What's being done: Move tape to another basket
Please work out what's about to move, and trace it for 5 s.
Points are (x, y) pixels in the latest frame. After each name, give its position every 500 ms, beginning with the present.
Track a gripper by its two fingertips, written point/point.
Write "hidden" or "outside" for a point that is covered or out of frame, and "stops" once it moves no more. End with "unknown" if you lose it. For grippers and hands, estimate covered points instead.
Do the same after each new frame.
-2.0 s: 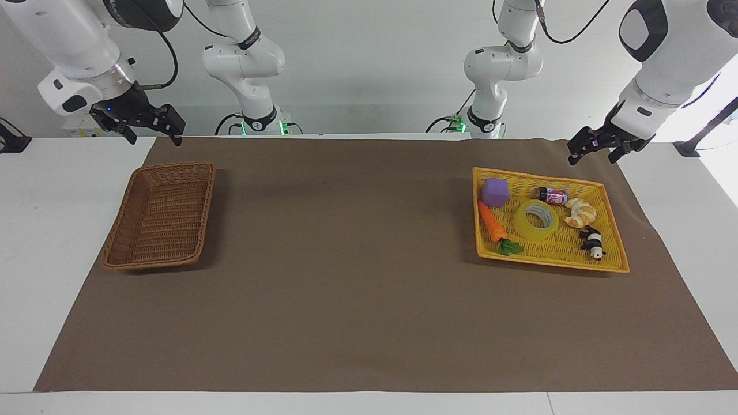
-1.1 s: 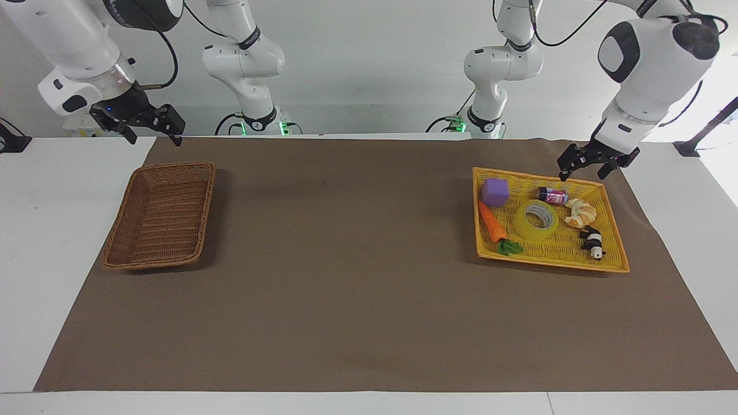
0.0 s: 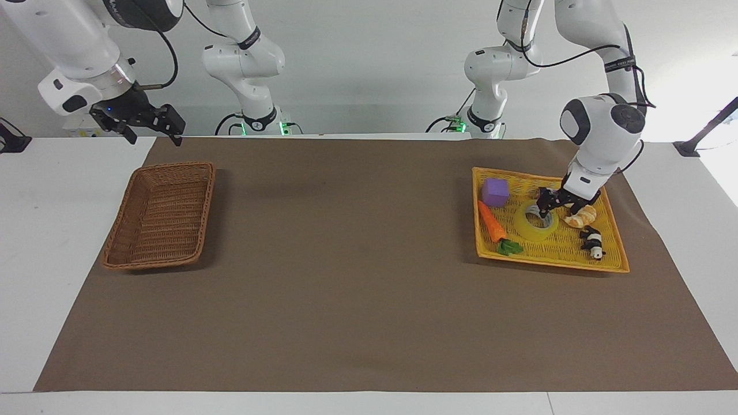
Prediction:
yellow tape roll: (535, 219) (535, 219) (535, 219) (534, 219) (510, 212) (403, 196) (388, 190) (390, 193) (394, 198) stops
robot's left gripper: (544, 217)/(573, 213) (541, 222)/(570, 220) (540, 222)/(556, 222) (547, 224)/(554, 224) (522, 219)/(529, 219) (410, 200)/(417, 201) (399, 197)/(407, 198) (402, 198)/(409, 199) (405, 203)/(412, 203) stops
robot's right gripper: (136, 141)/(178, 143) (136, 141)/(178, 143) (136, 141)/(178, 143) (136, 141)/(178, 143) (136, 141)/(178, 143) (136, 140)/(178, 142) (154, 146)/(195, 142) (239, 176)/(262, 159) (315, 212)/(332, 197) (353, 214)/(373, 200) (367, 213)/(389, 200)

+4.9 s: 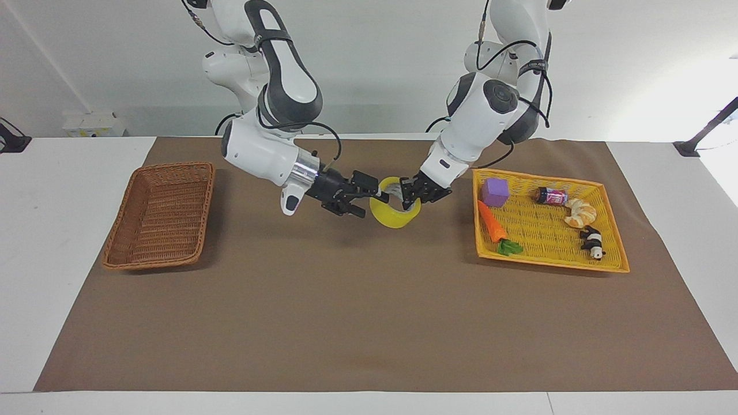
yellow tape roll: (395, 202) (395, 203) (395, 203) (395, 203) (396, 203) (397, 203) (396, 203) (383, 206) (322, 208) (221, 202) (169, 188)
robot's left gripper: (406, 208)/(413, 208) (406, 208)/(413, 209) (406, 208)/(413, 209) (406, 208)/(413, 209) (406, 209)/(414, 209) (407, 209)/(414, 209) (401, 207)/(420, 208) (435, 200)/(465, 201) (551, 203)/(583, 203) (602, 200)/(636, 201) (599, 201)/(634, 201)
robot's right gripper: (366, 214)/(387, 200) (369, 212)/(391, 199) (373, 209)/(395, 196) (378, 208)/(396, 198) (379, 208)/(395, 199) (379, 208)/(393, 200) (381, 207)/(394, 200) (377, 208)/(389, 201) (299, 215)/(308, 207) (202, 207)/(210, 199) (153, 192)/(161, 182)

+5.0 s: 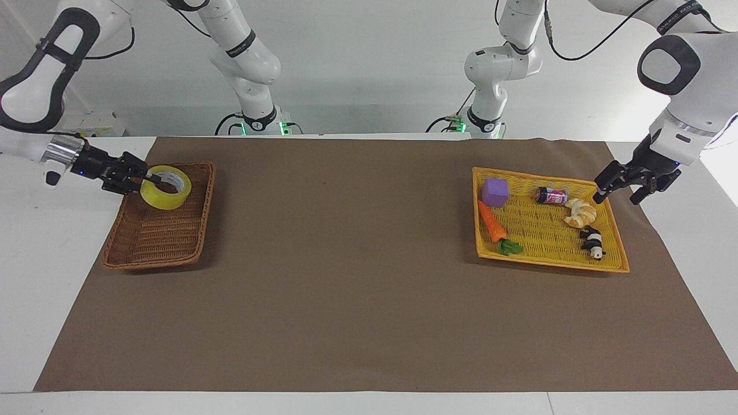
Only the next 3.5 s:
yellow tape roll: (165, 187) (172, 198) (171, 202) (167, 207) stops
robot's left gripper: (599, 201)/(634, 201) (597, 198)/(634, 199) (590, 173)/(630, 173) (587, 168)/(628, 173) (585, 175)/(626, 180) stops
robot's right gripper: (152, 192)/(160, 182) (159, 204)/(167, 194) (153, 208)/(167, 192) (144, 208)/(161, 190) (133, 201)/(159, 180) (147, 165)/(186, 159) (127, 147)/(169, 146) (126, 147)/(169, 147)

